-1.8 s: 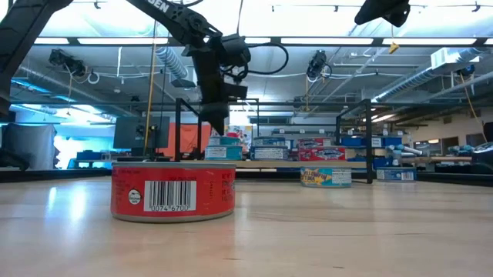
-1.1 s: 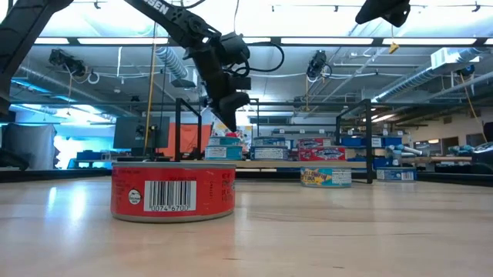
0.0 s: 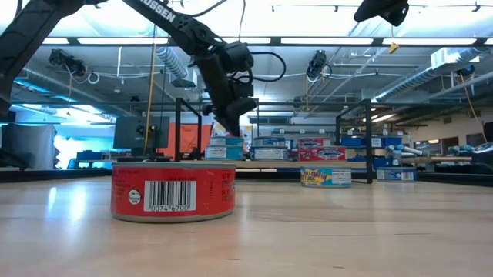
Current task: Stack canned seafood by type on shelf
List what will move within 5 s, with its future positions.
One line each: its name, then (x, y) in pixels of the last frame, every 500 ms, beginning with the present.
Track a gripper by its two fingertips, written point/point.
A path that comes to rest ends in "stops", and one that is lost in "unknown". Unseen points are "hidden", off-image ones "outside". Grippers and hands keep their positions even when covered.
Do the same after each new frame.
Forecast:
robot's left gripper: (238, 139)/(238, 139) (239, 132)/(239, 132) (268, 115)/(268, 115) (301, 88)/(301, 88) (261, 66)/(261, 66) (226, 71)/(226, 71) (226, 78)/(226, 78) (200, 59)/(199, 59) (163, 73)/(162, 73) (204, 57)/(204, 57) (199, 43)/(199, 43)
robot's right gripper: (357, 19)/(357, 20) (357, 19)/(357, 20) (352, 16)/(352, 17) (326, 38)/(325, 39) (308, 7)/(309, 8) (294, 3)/(294, 4) (349, 71)/(348, 71) (319, 57)/(319, 57) (330, 47)/(329, 48) (323, 3)/(322, 5) outside

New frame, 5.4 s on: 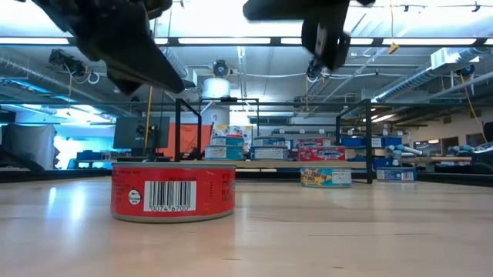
red seafood can: (173, 192) (173, 192) (174, 192) (222, 187) (249, 185) (259, 184) (258, 182) (257, 180) (254, 162) (253, 155) (251, 156)
robot's left gripper: (179, 86)/(179, 86) (153, 120)/(153, 120) (153, 129)/(153, 129) (155, 125)/(155, 125) (180, 125)/(180, 125) (219, 135)/(219, 135) (253, 176)/(253, 176) (253, 187)/(253, 187) (250, 192)/(250, 192) stops
robot's right gripper: (251, 10)/(251, 12) (241, 121)/(242, 123) (225, 156)/(226, 157) (240, 163)/(241, 164) (280, 122)/(280, 123) (311, 140)/(312, 141) (307, 189)/(308, 189) (277, 193)/(278, 193) (264, 149)/(265, 150) (256, 121)/(256, 123) (249, 109)/(250, 111)

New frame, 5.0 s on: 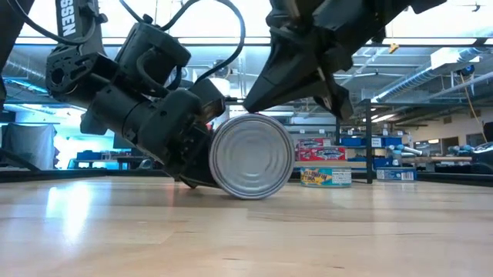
red seafood can: (251, 156) (250, 157) (249, 157) (250, 157) (252, 157) (254, 158) (257, 158) (260, 158) stops
robot's left gripper: (250, 191)/(250, 191) (250, 191)/(250, 191) (248, 194)/(248, 194) (237, 202)/(237, 202) (223, 191)/(223, 191) (220, 175)/(220, 175) (206, 159)/(206, 158) (205, 160)/(205, 159) (205, 160)/(205, 160) stops
robot's right gripper: (249, 109)/(250, 111) (247, 111)/(249, 112) (243, 112)/(246, 116) (242, 112)/(245, 116) (238, 113)/(241, 117) (233, 103)/(236, 107) (258, 79)/(267, 96) (275, 82)/(278, 96) (269, 61)/(270, 81) (259, 78)/(257, 92) (267, 120)/(262, 123)

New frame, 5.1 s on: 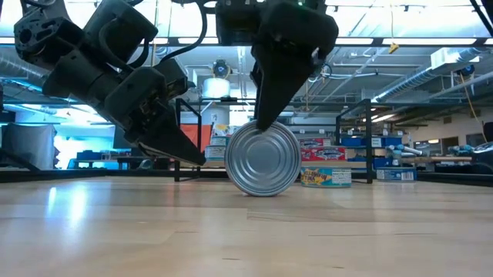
red seafood can: (263, 158) (274, 119) (286, 80) (311, 55) (322, 99) (328, 124) (327, 125) (327, 130) (327, 134) (327, 138) (327, 139)
robot's right gripper: (265, 127)/(260, 128) (263, 132)/(260, 132) (272, 79)/(271, 79) (309, 45)/(312, 38) (321, 97)/(321, 88) (327, 119)/(327, 110) (325, 121)/(325, 112) (325, 127)/(325, 118) (329, 133)/(327, 122) (329, 129)/(326, 117) (334, 125)/(332, 118)

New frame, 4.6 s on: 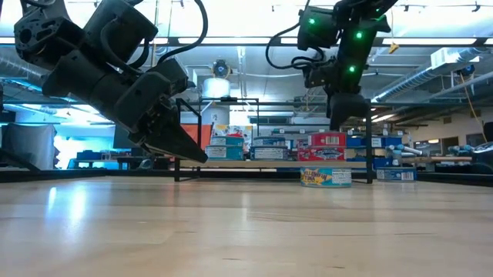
dark blue seafood can: (397, 175) (397, 175) (397, 175) (397, 175) (397, 175) (397, 175) (397, 175) (397, 175) (397, 175) (402, 175) (412, 175)
robot's left gripper: (206, 160)/(206, 160) (205, 160)/(206, 160) (209, 156)/(209, 156) (229, 129)/(229, 129) (245, 97)/(245, 97) (249, 82)/(249, 82) stops
robot's right gripper: (332, 129)/(328, 117) (333, 118)/(332, 114) (311, 76)/(311, 76) (270, 15)/(270, 15) (260, 12)/(261, 12) (327, 55)/(327, 55) (391, 90)/(391, 90) (400, 136)/(400, 136) (411, 155)/(411, 155) (403, 170)/(403, 170) (422, 169)/(422, 169)

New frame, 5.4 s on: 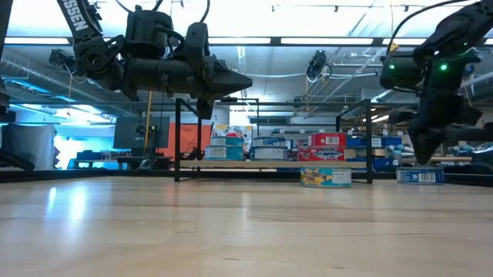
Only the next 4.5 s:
dark blue seafood can: (420, 175) (416, 175) (432, 176) (438, 178) (444, 179) (433, 180) (418, 181) (403, 181) (398, 182) (324, 182)
robot's left gripper: (252, 82)/(252, 82) (252, 82)/(253, 81) (252, 82)/(253, 81) (253, 81)/(253, 81) (253, 81)/(253, 80) (253, 81)/(253, 80) (252, 86)/(252, 86) (250, 92)/(250, 92) (248, 104)/(248, 103) (239, 126)/(239, 126)
robot's right gripper: (423, 164)/(423, 164) (426, 174)/(426, 174) (444, 175)/(444, 175) (446, 175)/(447, 175) (453, 176)/(454, 176) (432, 169)/(433, 169) (382, 158)/(382, 158) (409, 129)/(409, 129) (432, 167)/(432, 167) (348, 163)/(348, 163)

